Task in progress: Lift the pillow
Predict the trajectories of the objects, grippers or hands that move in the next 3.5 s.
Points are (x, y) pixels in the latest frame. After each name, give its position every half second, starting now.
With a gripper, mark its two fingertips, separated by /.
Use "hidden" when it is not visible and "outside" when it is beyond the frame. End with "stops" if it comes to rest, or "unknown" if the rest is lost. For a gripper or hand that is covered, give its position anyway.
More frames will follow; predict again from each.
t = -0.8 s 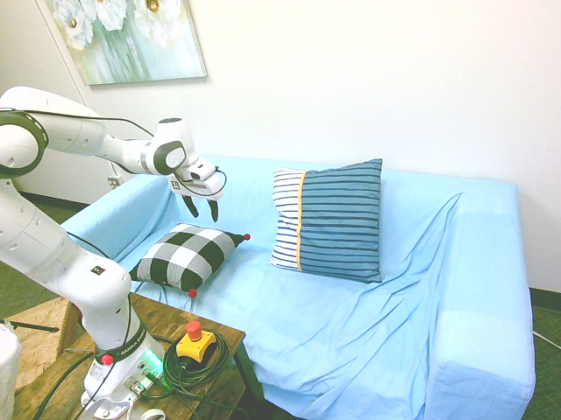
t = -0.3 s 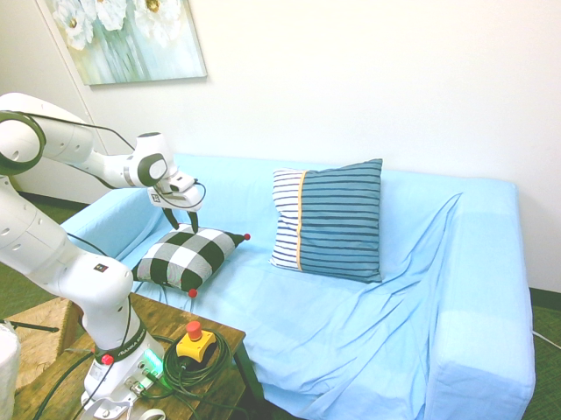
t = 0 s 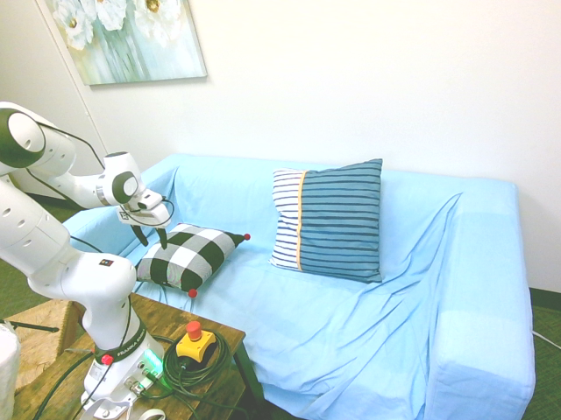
black and white checkered pillow: (186, 256) (186, 256) (186, 256) (186, 256) (190, 248) (196, 238) (207, 226) (218, 214)
gripper: (164, 248)/(147, 245) (146, 274)/(130, 271) (164, 299)/(149, 294) (166, 300)/(151, 295) (177, 281)/(162, 277) (188, 241)/(174, 237) (211, 198)/(197, 195) (214, 174)/(200, 171)

